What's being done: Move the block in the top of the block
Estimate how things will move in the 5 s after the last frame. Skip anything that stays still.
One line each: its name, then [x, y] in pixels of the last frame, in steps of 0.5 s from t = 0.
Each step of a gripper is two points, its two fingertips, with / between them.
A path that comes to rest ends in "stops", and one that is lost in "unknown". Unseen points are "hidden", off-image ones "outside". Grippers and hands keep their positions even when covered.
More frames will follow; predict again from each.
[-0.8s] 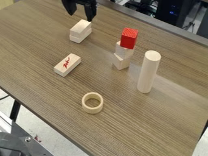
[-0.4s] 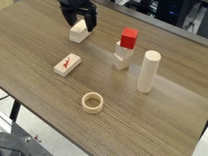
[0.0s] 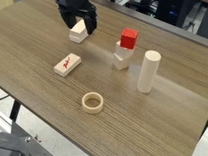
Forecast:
wooden block with red logo: [67, 65] [67, 65] [67, 65] [67, 65] [69, 63] [75, 56] [78, 41] [81, 25] [81, 22] [81, 21] [80, 20]
black robot gripper: [71, 29]/[89, 35] [69, 39]/[88, 47] [67, 48]/[85, 56] [65, 54]/[81, 63] [67, 57]/[79, 64] [72, 51]/[83, 56] [75, 36]/[85, 40] [76, 21]/[87, 25] [76, 18]/[87, 21] [76, 17]/[87, 20] [75, 16]/[86, 19]

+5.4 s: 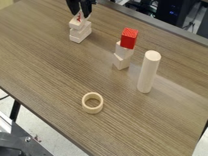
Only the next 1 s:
black robot gripper: [75, 15]/[85, 18] [71, 17]/[86, 20] [71, 17]/[89, 21]

